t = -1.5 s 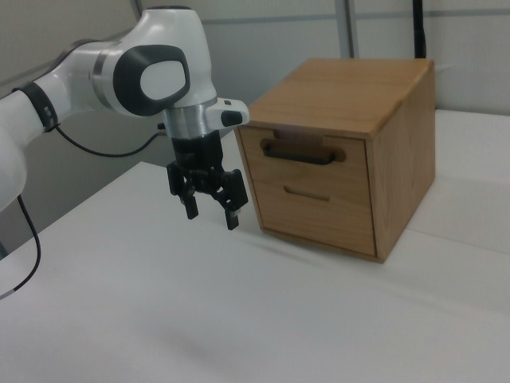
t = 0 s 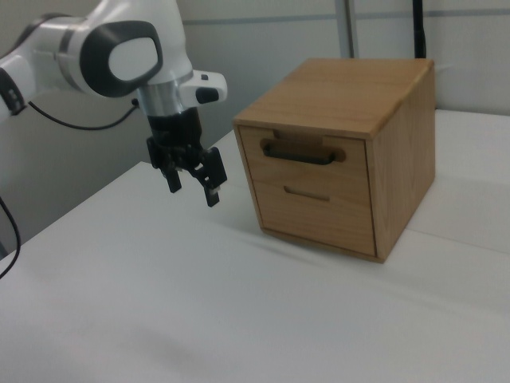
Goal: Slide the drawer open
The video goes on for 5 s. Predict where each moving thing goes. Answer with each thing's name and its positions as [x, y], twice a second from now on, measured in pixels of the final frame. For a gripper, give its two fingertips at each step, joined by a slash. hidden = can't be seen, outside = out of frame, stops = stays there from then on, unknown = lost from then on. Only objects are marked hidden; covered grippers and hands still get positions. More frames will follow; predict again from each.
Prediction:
gripper: [213, 203]/[178, 190] [200, 207]/[166, 192] [213, 217]/[177, 201] [229, 218]/[186, 206] [228, 236]/[184, 226] [226, 246]/[182, 242] [243, 219]/[229, 197] [234, 206]/[240, 174] [259, 202]/[263, 168] [287, 181]/[293, 148] [292, 178]/[298, 150]

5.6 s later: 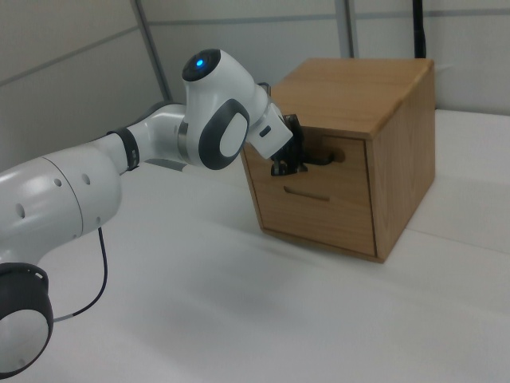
wooden drawer with black handle: [305, 163] [298, 171] [292, 179] [280, 190] [271, 200] stops
gripper: [304, 171]/[306, 161] [305, 172]/[305, 169] [287, 189]/[287, 186] [260, 211]/[261, 208] [229, 233]/[232, 223] [215, 236]/[225, 206] [193, 232]/[189, 200] [179, 243]/[148, 227] [183, 245]/[145, 235] [183, 243]/[144, 234] [193, 246]/[156, 235]

